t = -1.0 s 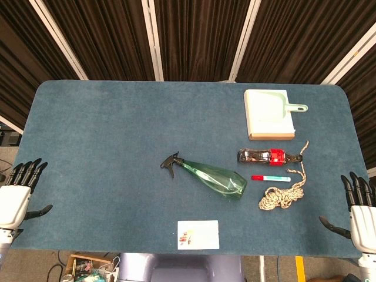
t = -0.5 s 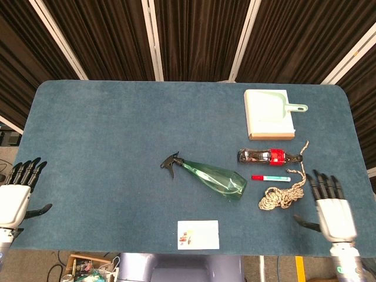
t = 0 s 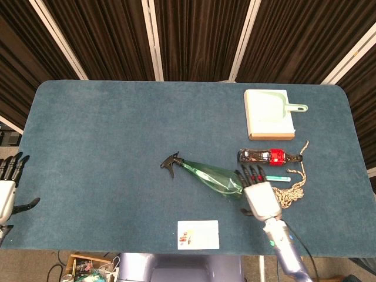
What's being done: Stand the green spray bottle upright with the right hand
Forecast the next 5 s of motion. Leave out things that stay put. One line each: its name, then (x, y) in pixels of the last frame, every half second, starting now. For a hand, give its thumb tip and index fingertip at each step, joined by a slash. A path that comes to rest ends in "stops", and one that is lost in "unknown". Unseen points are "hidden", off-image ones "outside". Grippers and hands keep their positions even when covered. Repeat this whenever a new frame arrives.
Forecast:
green spray bottle: (211, 177) (211, 177) (211, 178) (213, 181) (208, 176) (192, 170) (183, 160) (197, 150) (203, 155) (201, 162) (200, 167)
left hand: (40, 199)/(29, 156) (29, 193)/(14, 152) (27, 191)/(10, 150) (27, 191)/(10, 148) (27, 191)/(11, 149) (28, 192)/(12, 150) (30, 193)/(14, 151) (31, 194)/(16, 151) stops
right hand: (241, 210)/(236, 170) (208, 199)/(199, 161) (197, 181)/(192, 153) (192, 179)/(192, 149) (188, 174)/(184, 146) (175, 164)/(170, 140) (170, 150)/(175, 123) (186, 147)/(203, 109) (194, 150)/(211, 115) (193, 155)/(210, 121) (192, 162)/(208, 126)

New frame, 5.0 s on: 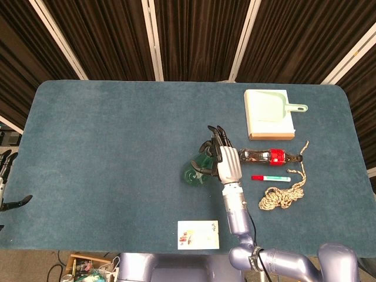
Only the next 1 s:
right hand: (192, 162)/(208, 126) (188, 170)/(202, 128) (184, 176)/(197, 133)

